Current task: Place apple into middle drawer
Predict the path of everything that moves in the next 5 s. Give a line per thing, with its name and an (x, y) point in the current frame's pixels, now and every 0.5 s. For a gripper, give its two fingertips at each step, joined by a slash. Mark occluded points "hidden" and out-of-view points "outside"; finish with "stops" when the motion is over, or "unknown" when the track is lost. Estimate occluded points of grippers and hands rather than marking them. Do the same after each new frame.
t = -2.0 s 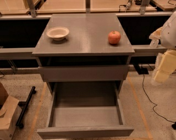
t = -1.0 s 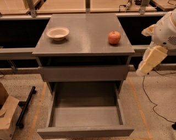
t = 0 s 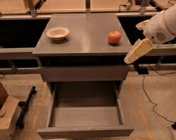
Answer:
red apple: (114, 37) (114, 37) (114, 37) (114, 37) (114, 37) (114, 37) (112, 37) (111, 37) (112, 37) (113, 39) (113, 46)
robot gripper with yellow fingers: (126, 61)/(137, 26) (119, 56)/(129, 29) (112, 51)/(122, 31) (106, 47)/(116, 33) (103, 45)/(113, 33) (101, 44)/(110, 33) (99, 43)/(108, 33) (103, 41)/(108, 34) (105, 41)/(110, 34) (106, 44)/(111, 36) (106, 52)/(111, 44)

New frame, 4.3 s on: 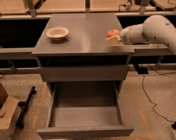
red apple: (113, 36) (113, 44) (113, 52) (110, 61) (105, 74) (99, 86) (93, 94) (88, 99) (87, 102) (86, 104) (85, 106)
robot gripper with yellow fingers: (106, 41)/(111, 34) (106, 49)/(111, 41) (106, 58)/(111, 49) (105, 68)/(109, 58) (99, 81)/(103, 70) (93, 94)/(97, 83) (88, 101)/(91, 91) (84, 106)/(86, 96) (83, 109)/(85, 98) (82, 111)/(85, 100) (81, 113)/(83, 103)

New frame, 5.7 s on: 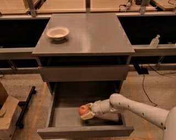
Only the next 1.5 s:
red apple: (84, 110) (85, 112) (89, 114) (92, 116)
robot gripper with yellow fingers: (81, 118)/(83, 107) (82, 119)/(84, 109) (84, 122)/(87, 106) (86, 126)/(90, 104)

